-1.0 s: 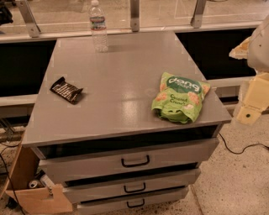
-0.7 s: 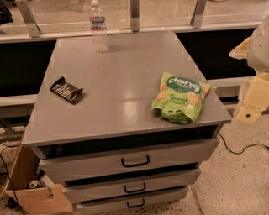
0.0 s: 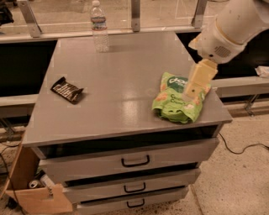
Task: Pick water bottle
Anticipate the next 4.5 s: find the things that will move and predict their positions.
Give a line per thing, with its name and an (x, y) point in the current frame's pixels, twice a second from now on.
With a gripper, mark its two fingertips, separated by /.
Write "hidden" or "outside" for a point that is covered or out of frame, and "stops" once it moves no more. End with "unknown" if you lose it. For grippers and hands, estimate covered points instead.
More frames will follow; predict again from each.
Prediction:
robot gripper: (187, 100)/(188, 89) (161, 88)/(163, 79) (158, 87)/(161, 78) (139, 73)/(141, 64) (119, 59)/(123, 51) (103, 48)/(107, 40) (94, 44)/(98, 35) (88, 39)/(92, 31) (88, 35)/(91, 27) (92, 31)/(94, 27)

